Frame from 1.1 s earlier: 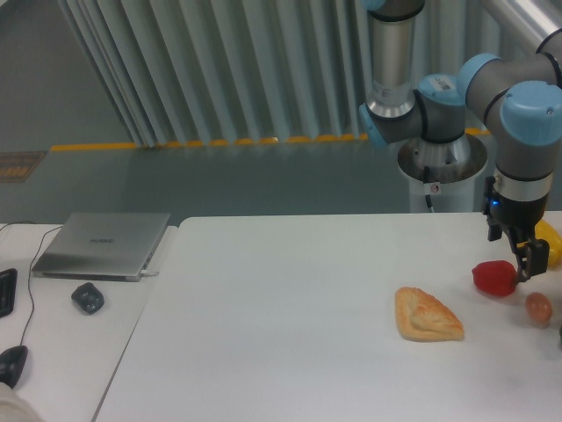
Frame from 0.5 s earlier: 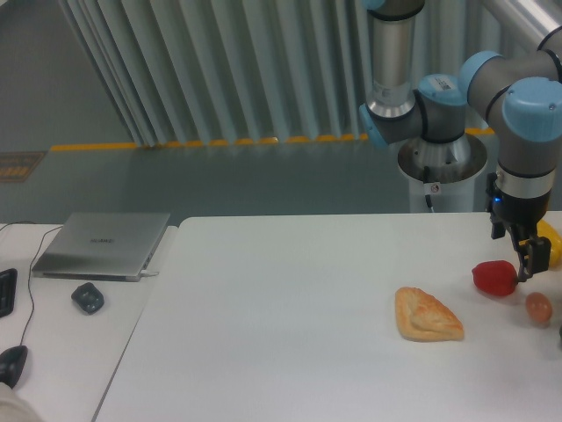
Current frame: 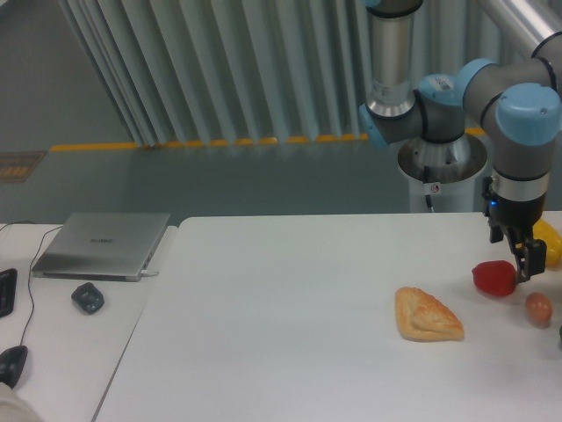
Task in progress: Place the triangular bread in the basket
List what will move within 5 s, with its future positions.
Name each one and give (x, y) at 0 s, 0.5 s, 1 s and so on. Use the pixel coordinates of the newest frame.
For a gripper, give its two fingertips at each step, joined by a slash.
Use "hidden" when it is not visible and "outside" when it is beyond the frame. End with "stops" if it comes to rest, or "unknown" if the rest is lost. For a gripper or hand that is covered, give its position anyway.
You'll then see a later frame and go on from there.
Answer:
triangular bread: (427, 316) (427, 316) (427, 316) (427, 316) (427, 316) (429, 320) (442, 316) (468, 302) hidden hidden hidden
gripper: (520, 277)/(495, 242) (497, 290)/(466, 259) (465, 314)/(441, 280) (454, 320)/(424, 289) (447, 329)/(417, 298) (440, 330)/(416, 303) (431, 320)/(427, 315) (468, 297)/(463, 292) (541, 269)/(533, 265) outside outside

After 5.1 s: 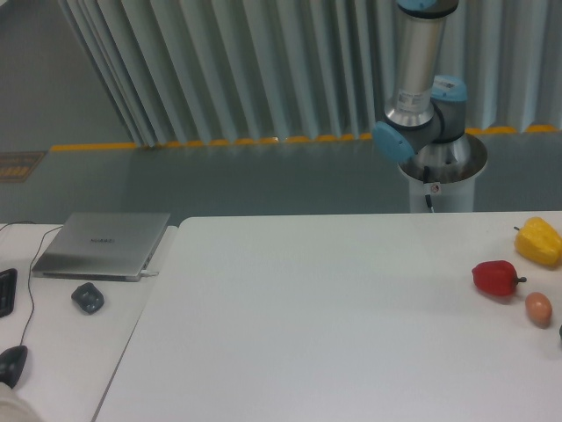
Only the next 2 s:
gripper: outside outside outside outside/(556, 231) outside/(552, 228)

